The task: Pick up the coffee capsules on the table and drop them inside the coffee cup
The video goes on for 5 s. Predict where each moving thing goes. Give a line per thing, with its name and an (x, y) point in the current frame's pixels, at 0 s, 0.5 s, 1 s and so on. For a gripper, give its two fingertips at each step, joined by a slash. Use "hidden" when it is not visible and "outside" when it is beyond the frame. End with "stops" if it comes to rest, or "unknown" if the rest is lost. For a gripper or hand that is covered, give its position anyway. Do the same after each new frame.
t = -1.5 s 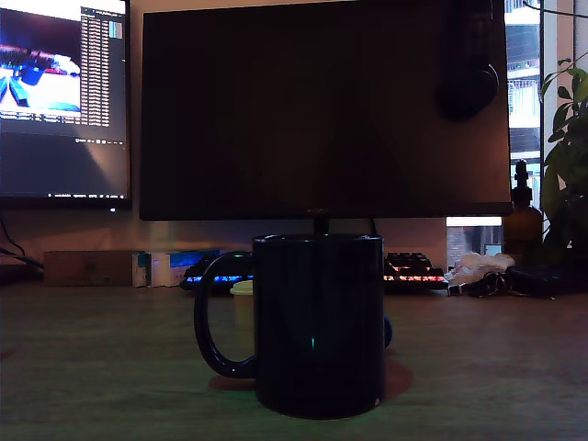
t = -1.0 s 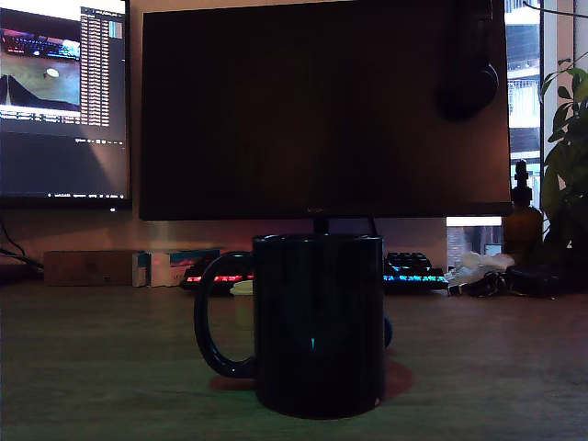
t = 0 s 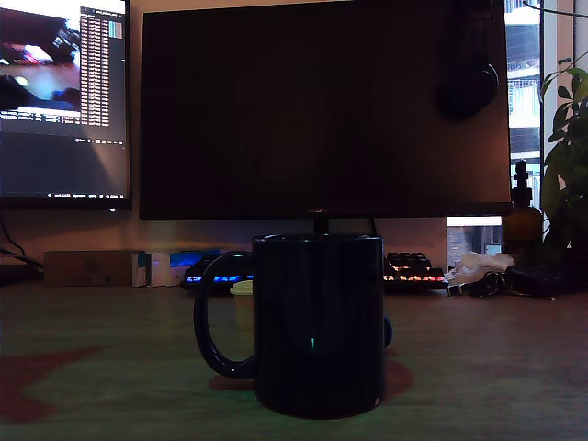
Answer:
cream coffee capsule: (249, 306) (249, 306) (249, 306) (249, 306) (249, 306) (249, 306) (249, 306) (249, 306) (249, 306) (249, 306) (239, 246)
black robot gripper: outside outside (96, 188)/(92, 183) (133, 221)/(126, 212) (169, 253)/(160, 241) (206, 286)/(195, 270) (249, 298)/(234, 285) (264, 313)/(251, 298) (266, 315)/(256, 301) (264, 312)/(257, 304) (255, 256)/(248, 248)

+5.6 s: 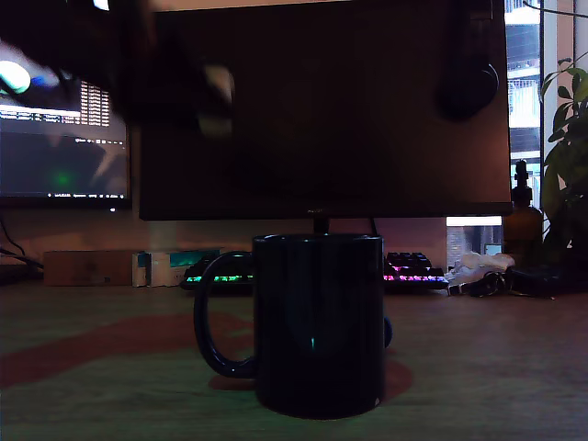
cream coffee capsule: (215, 101) (237, 102) (253, 104) (271, 124) (297, 151) hidden hidden hidden hidden hidden hidden
black robot gripper: (231, 112)/(225, 107) (258, 117)/(251, 112) (275, 123)/(267, 117) (292, 143)/(285, 138) (317, 173)/(309, 167) (330, 180)/(318, 175) (332, 180)/(316, 178) (335, 179)/(313, 181) (329, 140)/(308, 145) (318, 75)/(300, 85) (307, 133)/(285, 133)

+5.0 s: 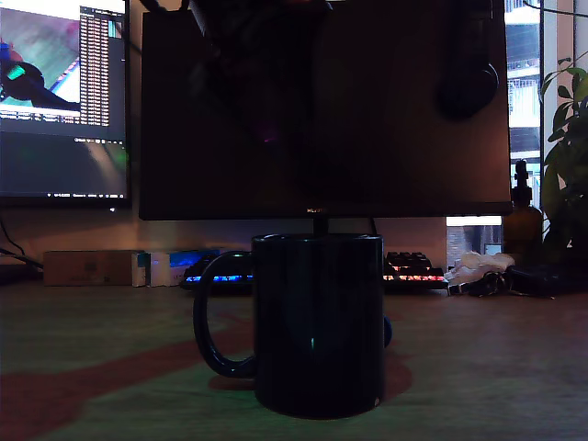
blue coffee capsule: (373, 333) (373, 333) (373, 333) (373, 333) (373, 333) (372, 333) (369, 333) (363, 335) (363, 334) (368, 319) (372, 277)
black robot gripper: (307, 133)/(285, 133) (292, 179)/(266, 186) (325, 199)/(284, 208) (345, 239)/(294, 242) (372, 289)/(312, 285) (389, 320)/(327, 311) (400, 344)/(338, 334) (388, 346)/(338, 337) (386, 345)/(343, 337) (393, 328)/(351, 322) (399, 287)/(355, 281)

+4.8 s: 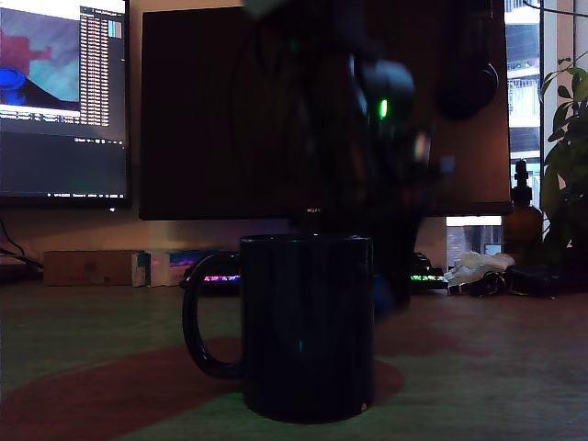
blue coffee capsule: (374, 298) (368, 245) (371, 106) (353, 43) (325, 70) (291, 156) (306, 145) (326, 213) (322, 217) (314, 229) (313, 233)
black robot gripper: (401, 307)/(357, 301) (397, 258)/(352, 252) (397, 110)/(355, 105) (380, 42)/(345, 36) (354, 64)/(327, 58) (323, 145)/(301, 141) (334, 136)/(312, 133) (354, 206)/(332, 200) (350, 209)/(328, 204) (343, 223)/(322, 216) (341, 226)/(317, 218)

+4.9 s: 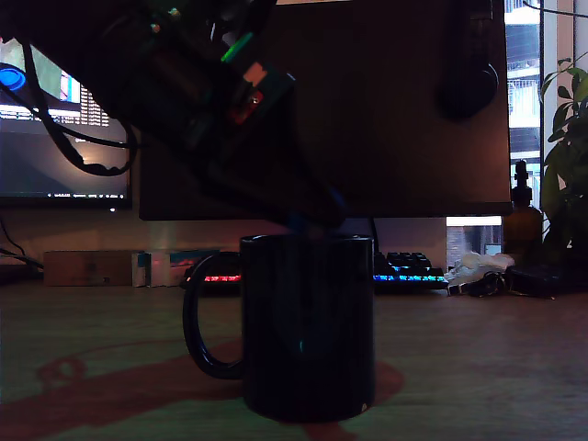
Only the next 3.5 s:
black robot gripper: (342, 224)/(320, 217) (338, 231)/(308, 225) (308, 196)/(278, 191) (238, 98)/(220, 94) (161, 30)/(153, 25) (98, 58)/(94, 52) outside outside

